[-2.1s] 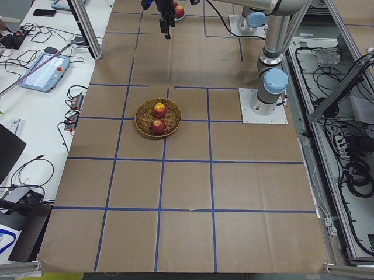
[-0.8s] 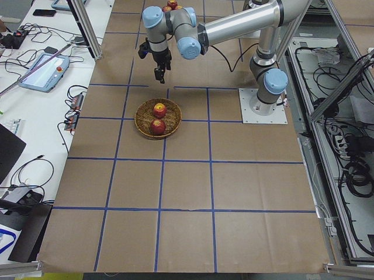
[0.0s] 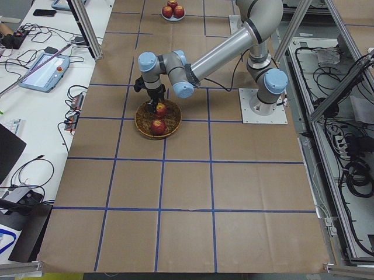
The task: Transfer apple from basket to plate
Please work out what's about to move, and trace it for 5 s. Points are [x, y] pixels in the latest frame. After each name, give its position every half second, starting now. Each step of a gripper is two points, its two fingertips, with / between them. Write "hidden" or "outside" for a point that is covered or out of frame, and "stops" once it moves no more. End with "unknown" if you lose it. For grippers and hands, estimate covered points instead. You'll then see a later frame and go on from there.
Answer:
red-yellow apple: [160, 110] [160, 101] [161, 92] [164, 76] [169, 55] stops
right gripper: [154, 112]/[162, 107] [155, 103]/[162, 98] [156, 94]/[162, 89] [160, 79]/[166, 74] [167, 58]/[171, 54] [167, 57]/[172, 53] [167, 57]/[172, 53] [165, 52]/[169, 47] [171, 49]/[172, 44] [180, 48]/[178, 43] [181, 49]/[178, 44]

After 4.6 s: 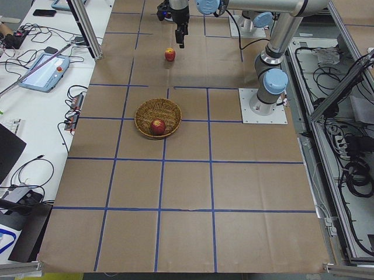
red-yellow apple: [170, 55] [170, 55] [170, 55] [170, 54] [167, 48] hidden hidden hidden hidden hidden hidden

